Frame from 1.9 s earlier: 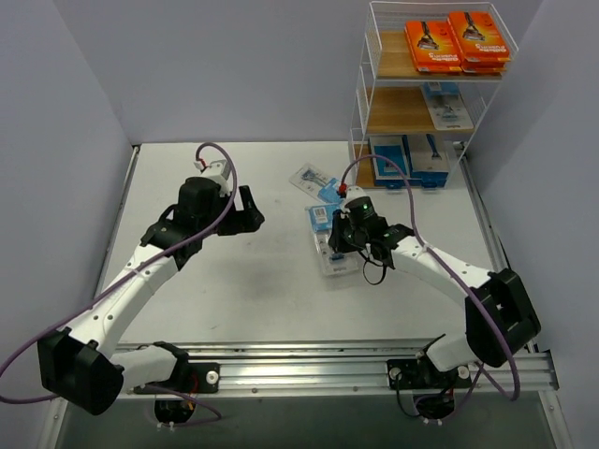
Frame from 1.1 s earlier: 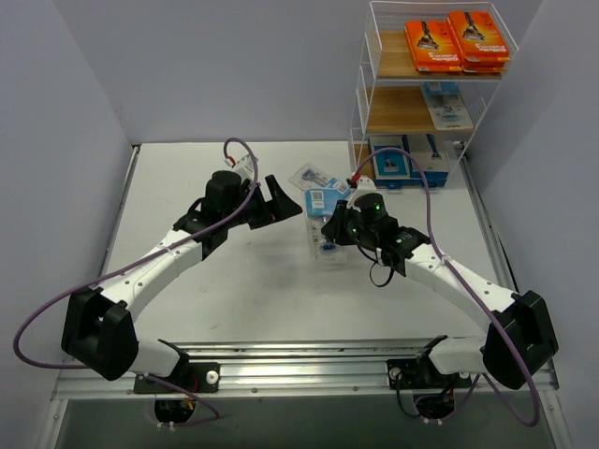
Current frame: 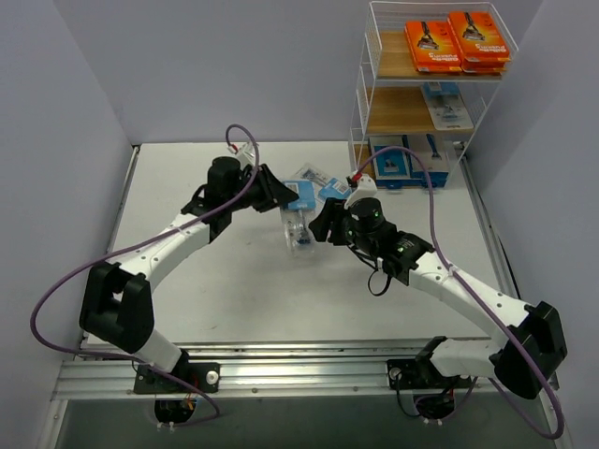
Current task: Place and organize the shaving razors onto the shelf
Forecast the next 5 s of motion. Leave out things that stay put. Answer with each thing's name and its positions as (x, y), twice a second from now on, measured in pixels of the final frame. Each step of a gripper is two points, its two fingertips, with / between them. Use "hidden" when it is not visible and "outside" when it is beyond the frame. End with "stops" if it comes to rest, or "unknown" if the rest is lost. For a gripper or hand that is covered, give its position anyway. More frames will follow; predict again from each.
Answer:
blue razor blister pack: (299, 218) (261, 184) (261, 173) (264, 175) (265, 176) (267, 178) (279, 180) (318, 176) (354, 166) (384, 152) (413, 138)
robot's left gripper: (293, 197)/(297, 195) (244, 165)/(247, 161) (243, 159)/(241, 155) (246, 160)/(243, 157) (247, 161)/(244, 157) (249, 162)/(246, 158) (260, 172)/(253, 160) (257, 181)/(259, 164) (238, 199)/(254, 187) (244, 210)/(261, 198) (245, 204)/(265, 199)
robot's right gripper: (311, 224)/(329, 225) (314, 210)/(326, 215) (285, 202)/(293, 206) (278, 205)/(283, 208) (272, 206)/(276, 208) (272, 206)/(273, 206) (285, 206)/(286, 207) (313, 204)/(313, 205) (368, 197)/(368, 198) (395, 195)/(395, 197) (413, 161)/(414, 163)

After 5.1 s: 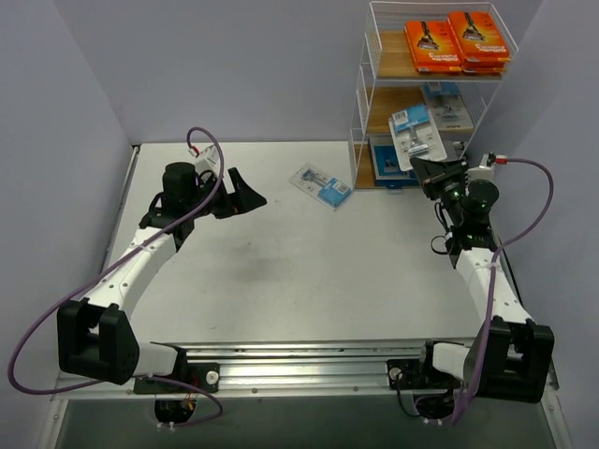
blue razor blister pack: (417, 137) (413, 124) (412, 119) (406, 115) (405, 111) stops
robot's left gripper: (245, 204)/(265, 200) (246, 207)/(266, 202) (249, 208)/(269, 204) (251, 209)/(271, 205) (252, 210)/(272, 206) (252, 211)/(272, 207) (253, 212)/(273, 208) stops
robot's right gripper: (413, 159)/(413, 160) (409, 144)/(409, 146) (405, 138)/(405, 139) (400, 134)/(400, 136) (401, 128)/(401, 131) (402, 123)/(401, 128) (404, 112)/(402, 126) (405, 118)/(405, 134) (403, 122)/(404, 136) (402, 132)/(402, 135) (404, 126)/(403, 129)

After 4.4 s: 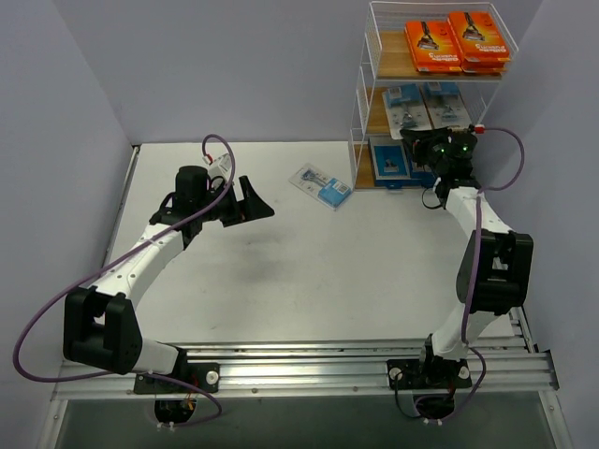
robot's right gripper: (402, 132)/(402, 136) (403, 127)/(403, 130) (406, 127)/(406, 130) (409, 125)/(408, 128) (412, 112)/(408, 127) (413, 105)/(410, 128) (412, 104)/(412, 130) (412, 110)/(413, 139) (411, 111)/(412, 140) (405, 105)/(407, 133) (403, 103)/(404, 132)

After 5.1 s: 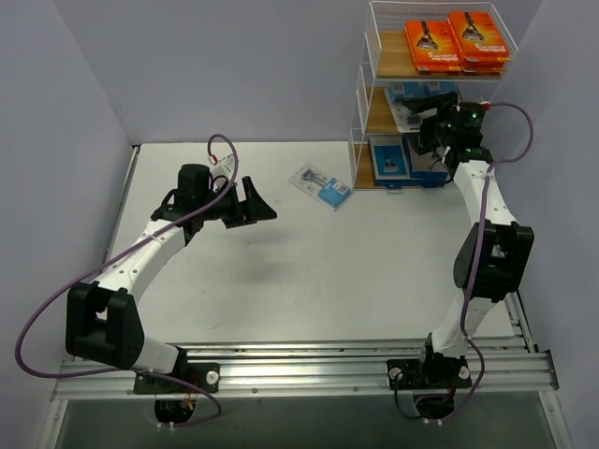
blue razor blister pack: (320, 186) (320, 186) (320, 186) (320, 186) (320, 186) (320, 186) (310, 201) (291, 232) (277, 268) stops
robot's left gripper: (257, 219)/(276, 214) (257, 219)/(276, 214) (255, 217)/(275, 213) (237, 212)/(261, 209) (222, 203)/(249, 200) (226, 205)/(252, 203) (232, 210)/(257, 207) (224, 206)/(251, 204) (212, 198)/(241, 197) (205, 195)/(235, 192) (214, 199)/(243, 197)
robot's right gripper: (403, 103)/(404, 132) (402, 110)/(405, 140) (403, 125)/(407, 155) (340, 185)/(359, 195) (286, 191)/(306, 189) (303, 171)/(322, 169) (307, 185)/(324, 183) (289, 221)/(294, 217) (280, 271)/(285, 257) (278, 238)/(294, 227) (285, 299)/(304, 290)

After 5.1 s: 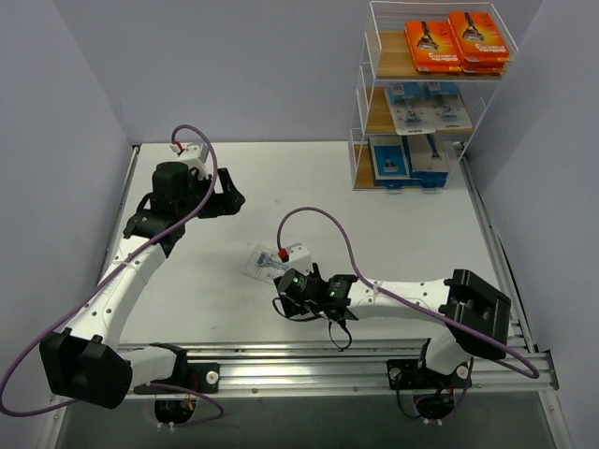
blue razor blister pack: (280, 268) (279, 268) (281, 251) (269, 228) (261, 224) (249, 224) (249, 224) (249, 224) (255, 232) (288, 216) (301, 212)
robot's left gripper: (215, 200)/(243, 198) (221, 202)/(249, 200) (225, 203)/(252, 202) (231, 210)/(258, 208) (213, 205)/(239, 200) (199, 199)/(225, 193) (188, 198)/(214, 189) (185, 198)/(211, 188) (184, 197)/(210, 188) (216, 202)/(238, 194) (257, 199)/(273, 188)
robot's right gripper: (287, 302)/(306, 294) (292, 300)/(308, 297) (310, 264)/(326, 265) (293, 220)/(309, 220) (288, 210)/(302, 210) (267, 225)/(279, 224) (245, 201)/(258, 200) (243, 226)/(254, 224) (253, 231)/(258, 230) (287, 219)/(292, 218) (300, 212)/(305, 211)

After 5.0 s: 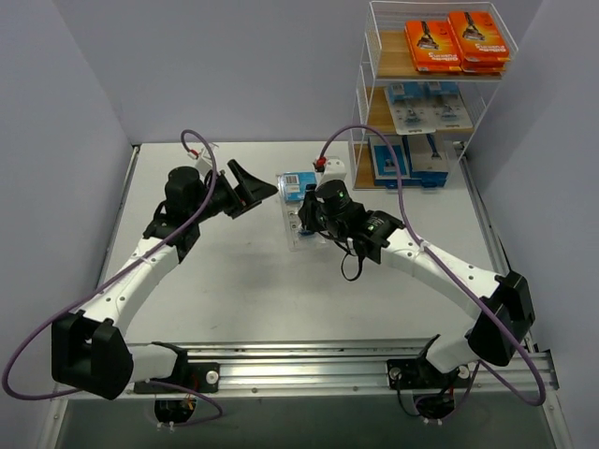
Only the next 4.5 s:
blue razor blister pack: (302, 211) (308, 209) (304, 208) (291, 191) (282, 165) (279, 157) (288, 160) (297, 163) (316, 165) (360, 166)
robot's left gripper: (261, 199)/(276, 188) (290, 204)/(302, 195) (304, 185)/(307, 182) (268, 165)/(271, 162) (260, 143)/(259, 140) (253, 137)/(251, 134) (267, 142)/(264, 138) (271, 142)/(268, 139) (272, 158)/(272, 142) (223, 155)/(245, 145)
robot's right gripper: (300, 212)/(306, 212) (308, 213)/(314, 212) (310, 216)/(316, 216) (318, 204)/(336, 207) (317, 199)/(330, 207) (313, 192)/(320, 197) (303, 192)/(308, 195) (304, 192)/(304, 193) (320, 192)/(321, 193) (358, 186)/(359, 188)

